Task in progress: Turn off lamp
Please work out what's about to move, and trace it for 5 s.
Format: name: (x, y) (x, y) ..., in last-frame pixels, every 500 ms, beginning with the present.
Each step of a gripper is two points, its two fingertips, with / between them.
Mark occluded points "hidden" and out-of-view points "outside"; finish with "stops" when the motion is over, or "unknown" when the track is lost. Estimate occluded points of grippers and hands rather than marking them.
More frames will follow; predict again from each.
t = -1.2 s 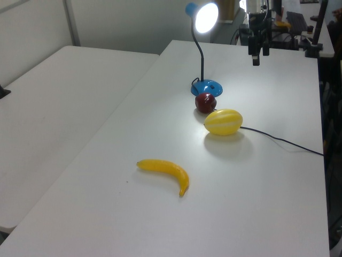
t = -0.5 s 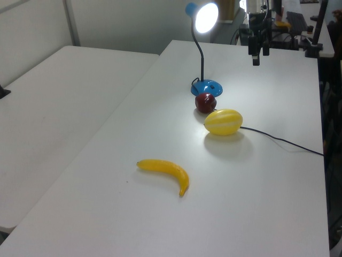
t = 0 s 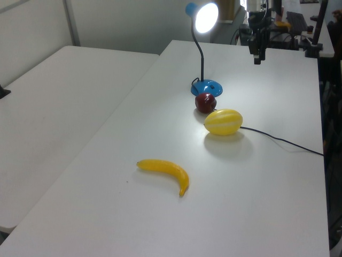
gripper: (263, 60)/(258, 64) (245, 62)/(245, 62) (226, 70)/(226, 70) (215, 81)/(215, 81) (213, 83)/(212, 83) (212, 87)/(212, 87) (214, 89)/(214, 89) (216, 91)/(215, 91) (223, 83)/(223, 83) (247, 63)/(236, 71) (257, 56)/(248, 65)

